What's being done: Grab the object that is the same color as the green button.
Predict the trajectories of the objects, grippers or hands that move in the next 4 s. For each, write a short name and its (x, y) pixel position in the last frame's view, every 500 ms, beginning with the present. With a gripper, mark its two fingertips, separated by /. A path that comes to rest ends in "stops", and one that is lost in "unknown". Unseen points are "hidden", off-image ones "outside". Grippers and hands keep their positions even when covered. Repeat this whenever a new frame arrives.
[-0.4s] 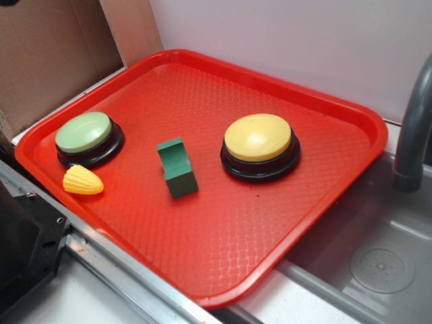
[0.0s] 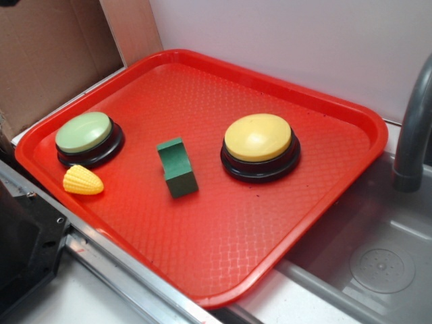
dark green arch block: (177, 167) (177, 167) (177, 167) (177, 167) (177, 168) (177, 168) (176, 167) (163, 147) (132, 103)
robot's right gripper: outside/(12, 4) outside/(34, 16) (38, 64)/(96, 48) (86, 99)/(144, 79) (132, 144)/(184, 124) (151, 171)/(200, 155) (161, 171)/(203, 156) (153, 151)/(191, 142) (135, 96)/(173, 103)

